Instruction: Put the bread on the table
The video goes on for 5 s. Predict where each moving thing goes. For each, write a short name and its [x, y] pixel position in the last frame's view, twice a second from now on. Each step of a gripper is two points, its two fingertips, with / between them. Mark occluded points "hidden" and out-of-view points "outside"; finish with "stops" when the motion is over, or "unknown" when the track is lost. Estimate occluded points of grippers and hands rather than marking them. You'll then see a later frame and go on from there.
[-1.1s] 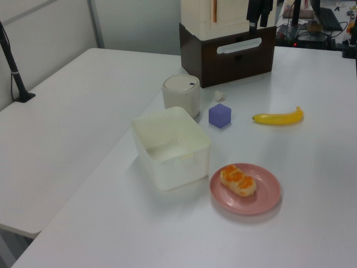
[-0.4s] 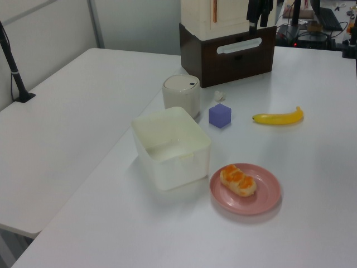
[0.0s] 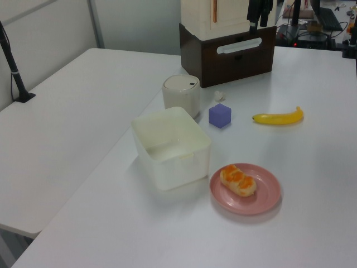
orange-topped bread roll: [238, 180] [238, 180] [238, 180] [238, 180] [238, 180] [238, 180] [238, 180] [238, 180] [238, 180] [239, 180] [236, 172]
gripper: [263, 27]/[253, 34] [263, 27]/[253, 34] [262, 32]/[253, 40] [260, 43]/[251, 52] [252, 90]/[242, 104] [249, 112]/[236, 129] [252, 130]/[243, 149] [256, 147]/[248, 166] [247, 160]/[236, 180] [243, 166]/[234, 184] [236, 172]/[235, 175]

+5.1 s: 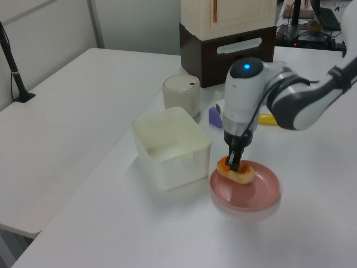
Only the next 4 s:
orange-topped bread roll: [235, 170] [250, 143] [254, 139] [258, 141] stops
gripper: [235, 167]/[234, 170] [250, 140]/[250, 142] [255, 126]/[255, 128] [251, 119]/[249, 131] [244, 89]/[236, 106] [258, 53]/[246, 66] [263, 29]/[250, 39] [263, 25]/[251, 35] [263, 23]/[252, 34]

